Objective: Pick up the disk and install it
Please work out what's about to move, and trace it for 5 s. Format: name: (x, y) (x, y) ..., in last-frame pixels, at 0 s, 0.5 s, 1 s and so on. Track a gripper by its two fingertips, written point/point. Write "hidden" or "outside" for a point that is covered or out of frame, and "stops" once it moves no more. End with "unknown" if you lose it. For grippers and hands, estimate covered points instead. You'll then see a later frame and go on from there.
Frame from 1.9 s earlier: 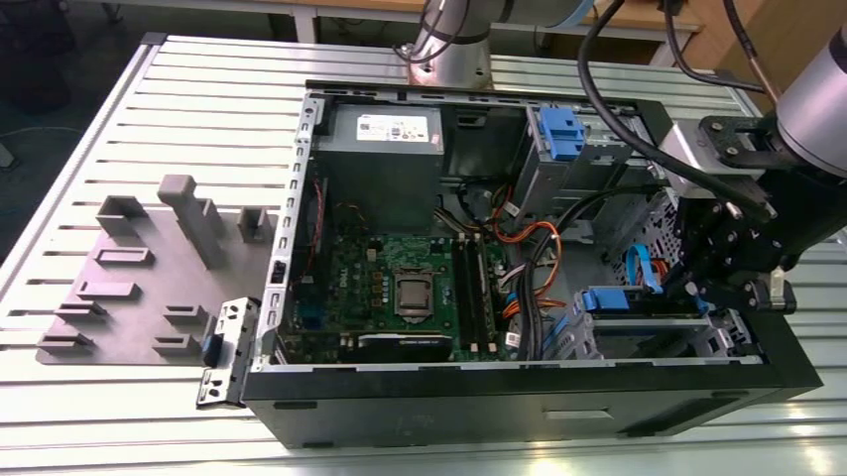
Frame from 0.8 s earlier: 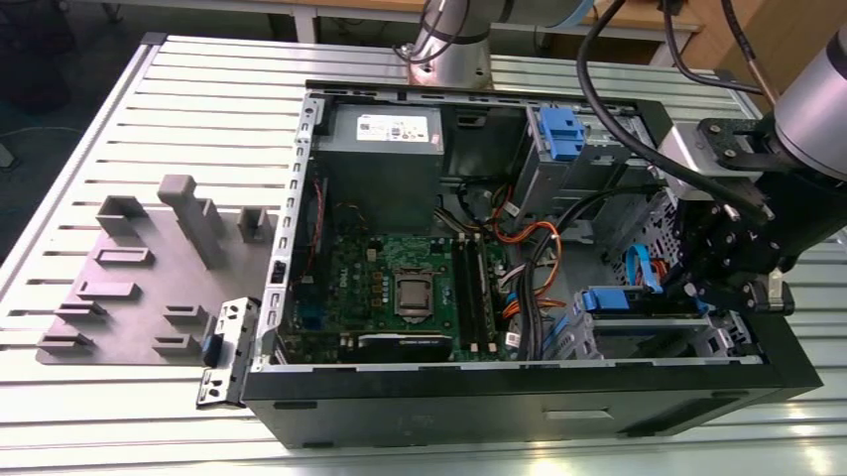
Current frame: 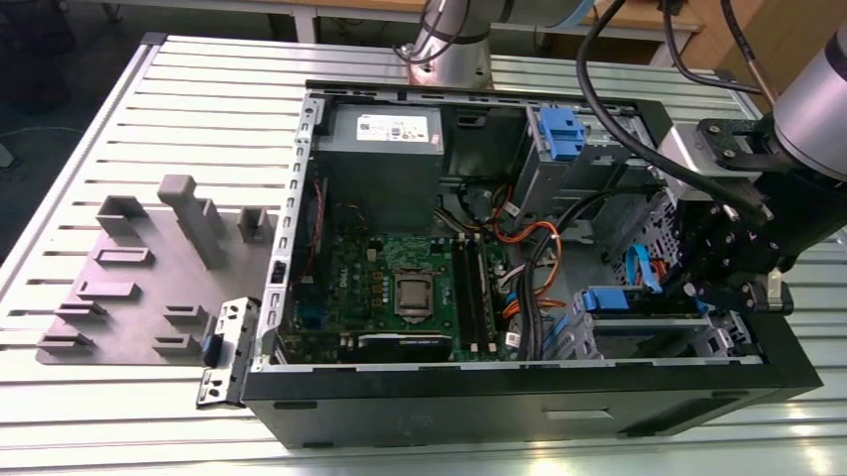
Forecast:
gripper: (676, 288)/(679, 295) (676, 288)/(679, 295) (674, 285)/(680, 299) (673, 282)/(681, 302) (677, 278)/(686, 298) (686, 269)/(695, 290) (693, 262)/(702, 283) (693, 262)/(702, 283) (692, 262)/(701, 283) (684, 262)/(693, 283) (684, 262)/(693, 283)

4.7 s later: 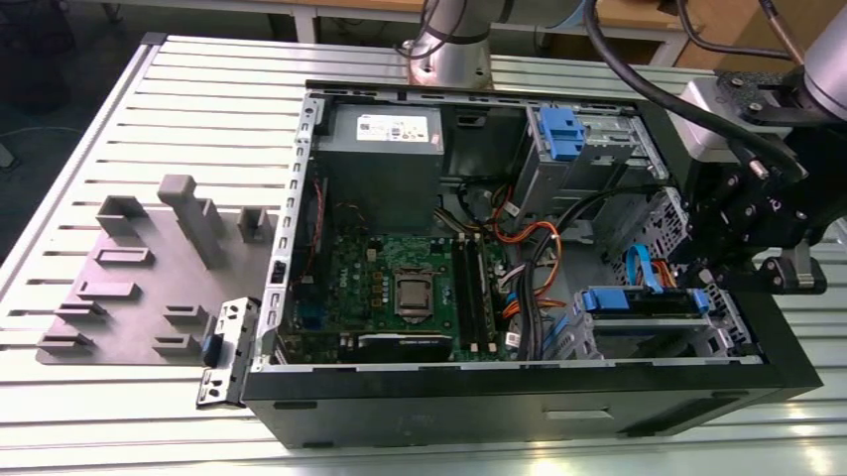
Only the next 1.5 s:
gripper: (684, 262)/(693, 283) (686, 261)/(695, 282) (690, 256)/(699, 278) (697, 249)/(707, 270)

